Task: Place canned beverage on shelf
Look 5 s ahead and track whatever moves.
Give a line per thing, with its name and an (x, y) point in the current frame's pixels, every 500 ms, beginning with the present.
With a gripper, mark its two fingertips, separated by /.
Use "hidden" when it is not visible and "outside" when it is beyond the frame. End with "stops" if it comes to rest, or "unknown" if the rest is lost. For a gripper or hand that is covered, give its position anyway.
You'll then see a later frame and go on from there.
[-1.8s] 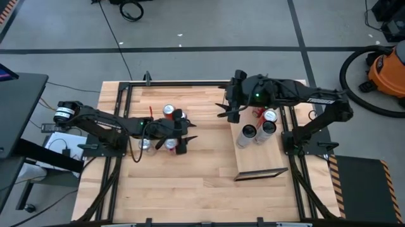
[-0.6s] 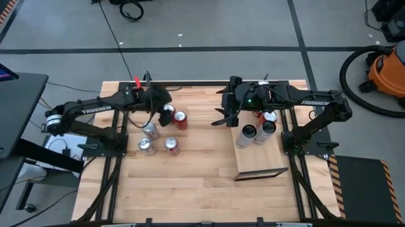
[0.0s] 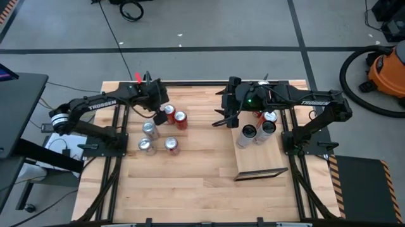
orange-red soda can: (170, 114) (172, 114) (176, 113) (184, 111) (195, 105) (208, 103) (215, 103) (227, 116) (235, 117) (239, 125) (242, 124)
robot's left gripper: (161, 104)/(166, 115) (168, 106)/(171, 117) (172, 104)/(175, 115) (183, 103)/(184, 113) (189, 99)/(190, 110) (204, 95)/(205, 108) (210, 96)/(211, 109) (224, 106)/(224, 119) (233, 109)/(233, 121) (238, 116)/(237, 129) (238, 116)/(237, 127)
robot's right gripper: (215, 110)/(216, 94) (215, 110)/(216, 94) (215, 110)/(215, 95) (217, 113)/(218, 98) (219, 108)/(221, 93) (224, 103)/(227, 88) (235, 106)/(239, 91) (244, 113)/(248, 98) (249, 113)/(254, 98) stops

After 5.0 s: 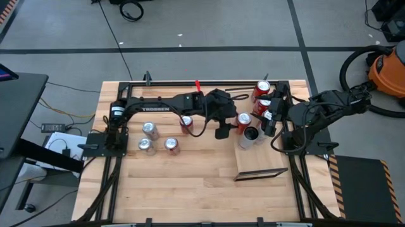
robot's left gripper: (238, 116)/(237, 127) (237, 118)/(237, 129) (239, 120)/(237, 131) (237, 119)/(236, 130) (217, 114)/(217, 124) (205, 117)/(205, 126) (189, 114)/(191, 122) (182, 111)/(186, 125) (184, 112)/(189, 124) (183, 110)/(188, 122) (186, 111)/(184, 124)

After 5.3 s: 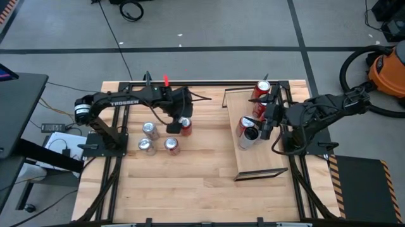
red soda can: (185, 127) (186, 127) (187, 125) (187, 125) (187, 125) hidden hidden hidden (197, 120) stops
robot's left gripper: (186, 113)/(184, 126) (187, 115)/(184, 128) (183, 115)/(186, 127) (184, 116)/(187, 127) (185, 117)/(189, 127) (187, 117)/(192, 124) (189, 114)/(196, 125) (189, 113)/(194, 125) (186, 111)/(190, 123) (182, 96)/(187, 109) (188, 113)/(194, 124)

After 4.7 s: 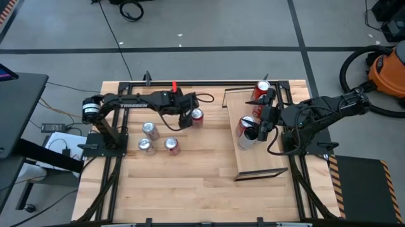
red soda can: (197, 118) (198, 117) (198, 115) (199, 112) (199, 110) (200, 108) (203, 107) (204, 107) (205, 104) (211, 100) (215, 95)
robot's left gripper: (184, 102)/(188, 115) (190, 112)/(197, 123) (188, 107)/(194, 118) (183, 100)/(188, 112) (189, 106)/(195, 117) (193, 100)/(200, 111) (198, 100)/(205, 110) (201, 100)/(206, 110) (203, 98)/(207, 108) (208, 91)/(210, 103) (212, 81)/(213, 94)
robot's right gripper: (242, 119)/(245, 103) (242, 119)/(246, 103) (242, 122)/(245, 105) (242, 122)/(245, 105) (242, 122)/(245, 105) (242, 122)/(245, 105) (242, 122)/(245, 105) (241, 121)/(244, 105) (241, 120)/(245, 104) (239, 108)/(244, 92) (236, 92)/(243, 79)

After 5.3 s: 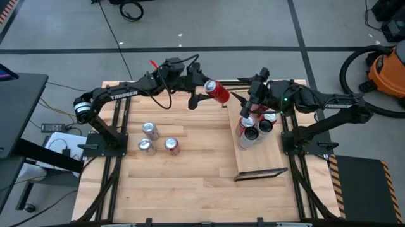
red soda can: (217, 91) (222, 93) (228, 93) stops
robot's left gripper: (215, 83)/(214, 96) (220, 84)/(219, 97) (228, 85)/(227, 97) (230, 83)/(230, 95) (230, 84)/(229, 96) (230, 85)/(229, 97) (230, 84)/(229, 96) (229, 84)/(229, 96) (229, 84)/(229, 96) (229, 85)/(229, 97) (230, 85)/(230, 100)
robot's right gripper: (231, 92)/(237, 79) (233, 83)/(242, 71) (236, 86)/(245, 74) (236, 88)/(245, 76) (236, 89)/(244, 76) (232, 85)/(240, 73) (229, 85)/(236, 75) (231, 84)/(238, 75) (233, 85)/(240, 76) stops

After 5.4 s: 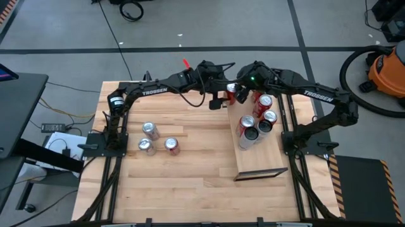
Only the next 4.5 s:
robot's left gripper: (232, 84)/(231, 100) (232, 82)/(232, 98) (234, 82)/(233, 97) (236, 79)/(236, 95) (228, 81)/(227, 97) (223, 86)/(222, 100) (227, 91)/(226, 102) (230, 91)/(230, 99) stops

